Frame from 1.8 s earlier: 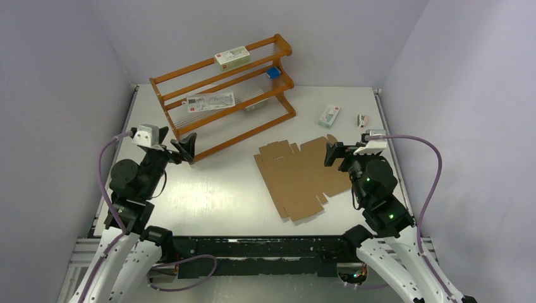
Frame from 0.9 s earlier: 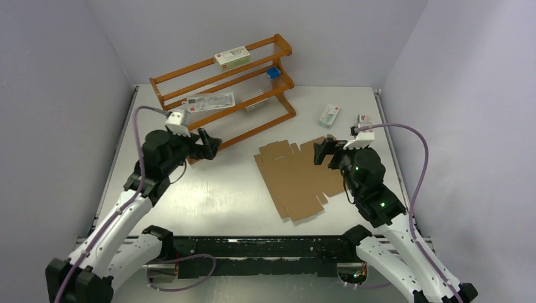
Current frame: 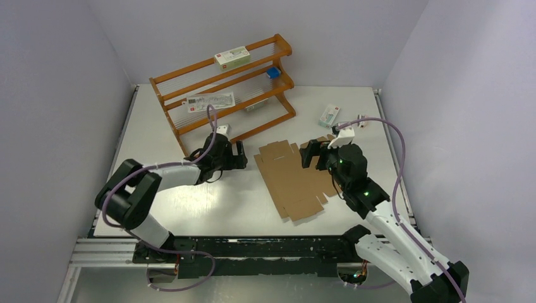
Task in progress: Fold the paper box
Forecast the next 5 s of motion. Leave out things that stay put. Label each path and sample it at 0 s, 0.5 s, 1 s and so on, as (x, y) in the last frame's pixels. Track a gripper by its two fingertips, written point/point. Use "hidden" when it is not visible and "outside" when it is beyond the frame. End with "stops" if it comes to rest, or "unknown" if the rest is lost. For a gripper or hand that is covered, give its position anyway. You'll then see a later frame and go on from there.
brown cardboard box blank: (301, 177) (301, 177) (301, 177) (301, 177) (301, 177) (301, 177) (295, 171) (285, 164) (273, 166) (266, 168) (267, 170)
orange wooden rack: (224, 96) (220, 89) (219, 82) stops
white and green carton: (232, 58) (229, 53) (228, 45) stops
flat clear plastic packet: (209, 102) (205, 94) (203, 82) (202, 76) stops
small grey-white carton: (255, 104) (254, 100) (252, 95) stops
robot's left gripper: (227, 161)/(247, 160) (215, 143)/(235, 139) (203, 127)/(222, 121) (211, 137)/(228, 130) (237, 174)/(252, 168) (259, 184)/(267, 179) (267, 183)/(269, 182) (251, 169)/(251, 169) (241, 154)/(241, 154) (235, 145)/(236, 145) (223, 140)/(237, 143)
robot's right gripper: (301, 148)/(325, 146) (298, 149)/(322, 147) (296, 151)/(320, 149) (294, 154)/(317, 152) (294, 160)/(318, 159) (296, 159)/(319, 158) (296, 160)/(319, 159) (293, 161)/(316, 158) (307, 148)/(329, 150) (304, 152)/(323, 155) (294, 151)/(312, 153)

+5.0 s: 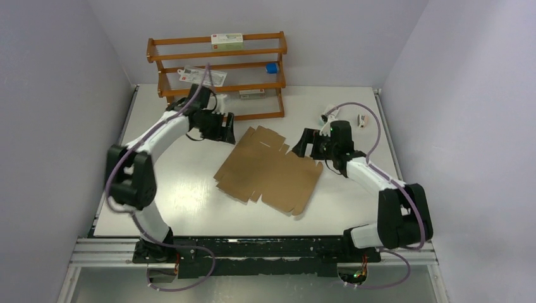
robot's left gripper: (220, 140)/(236, 143) (203, 182)/(221, 176) (218, 194)/(234, 187) (221, 182)/(238, 176) (229, 156)/(247, 153) (218, 148)/(238, 146) (215, 146)/(232, 142) (226, 136)/(239, 134) (231, 137)/(242, 136) (234, 138)/(241, 137) (240, 141)/(245, 140)
robot's right gripper: (293, 149)/(311, 151) (285, 146)/(303, 147) (286, 152)/(304, 153) (290, 166)/(309, 167) (284, 187)/(303, 188) (296, 161)/(317, 163) (295, 143)/(315, 147) (289, 130)/(305, 132) (286, 134)/(299, 135) (289, 134)/(295, 135) (286, 134)/(292, 135)

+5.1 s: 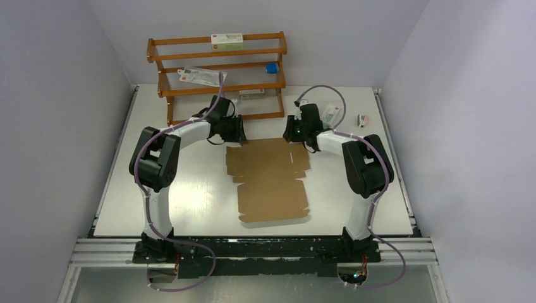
robot's left gripper: (242, 142)/(248, 142) (243, 140)/(253, 141) (230, 136)/(248, 136) (219, 171)/(237, 169) (226, 183)/(239, 179) (231, 183)/(242, 180) (236, 183)/(242, 182) (238, 181)/(243, 180) (245, 177)/(251, 177) (238, 173)/(249, 173) (210, 154)/(226, 151)
robot's right gripper: (284, 136)/(290, 135) (283, 136)/(291, 136) (288, 130)/(304, 131) (295, 154)/(312, 156) (296, 167)/(311, 170) (295, 169)/(309, 172) (295, 170)/(307, 172) (296, 170)/(307, 172) (287, 171)/(299, 171) (287, 167)/(301, 166) (271, 141)/(289, 138)

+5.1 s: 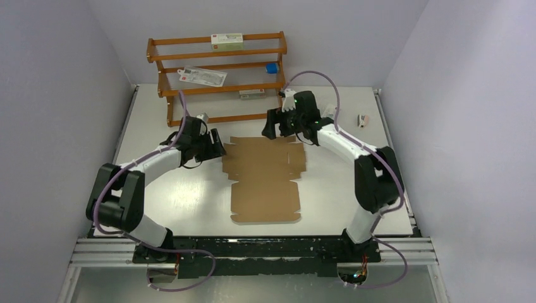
robot's left gripper: (212, 157)/(226, 153) (220, 154)/(229, 151) (220, 155)/(229, 153) (221, 155)/(229, 153) (221, 156)/(228, 154) (220, 144)/(228, 142) (221, 137)/(228, 137) (217, 134)/(223, 135) (215, 137)/(221, 139) (222, 145)/(225, 145) (229, 148)/(229, 148)
robot's right gripper: (262, 133)/(279, 128) (262, 132)/(272, 123) (263, 142)/(268, 132) (265, 144)/(266, 139) (268, 143)/(268, 143) (271, 138)/(271, 137) (267, 130)/(267, 130) (265, 125)/(265, 125) (265, 137)/(265, 137) (266, 141)/(266, 141) (267, 141)/(267, 141)

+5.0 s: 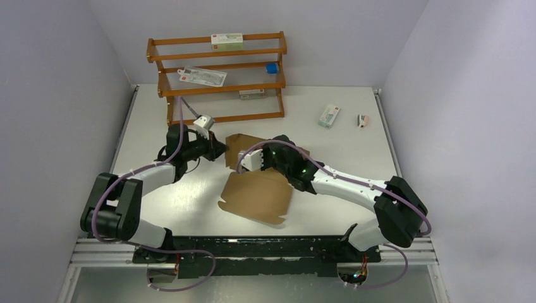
brown cardboard box blank: (262, 177) (261, 184) (259, 190) (254, 189) (254, 182) (259, 184) (267, 185) (265, 186) (265, 183) stops
robot's left gripper: (228, 148)/(229, 148) (234, 155)/(235, 156) (234, 162)/(234, 162) (236, 155)/(236, 155) (236, 150)/(236, 150) (233, 154)/(234, 154) (231, 157)/(231, 157) (231, 155)/(231, 155) stops
robot's right gripper: (267, 141)/(267, 140) (268, 148)/(268, 148) (264, 156)/(264, 156) (262, 156)/(262, 156) (259, 151)/(259, 151) (253, 165)/(253, 165) (248, 150)/(247, 141) (268, 139)/(271, 122) (273, 147)/(276, 132) (275, 147)/(276, 136) (277, 144)/(277, 143)

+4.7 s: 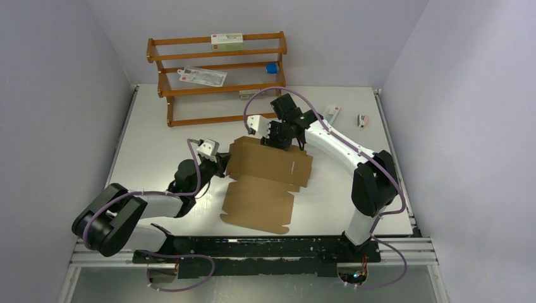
brown cardboard box blank: (265, 183) (269, 181) (274, 180) (276, 181) (276, 184) (274, 187) (271, 186) (269, 186) (268, 184) (267, 183) (262, 181)
robot's left gripper: (230, 154)/(231, 154) (234, 148)/(235, 149) (239, 151)/(239, 151) (243, 155)/(244, 155) (249, 163)/(250, 163) (249, 168)/(250, 169) (241, 165)/(247, 169) (216, 148)/(226, 152) (228, 162)/(238, 168) (231, 160)/(243, 167) (234, 155)/(244, 161)
robot's right gripper: (276, 147)/(277, 138) (280, 143)/(280, 143) (283, 145)/(283, 145) (280, 142)/(280, 141) (280, 152)/(280, 151) (279, 161)/(279, 161) (275, 162)/(275, 162) (273, 161)/(273, 161) (272, 161)/(272, 161) (272, 161)/(271, 161) (266, 162)/(266, 162)

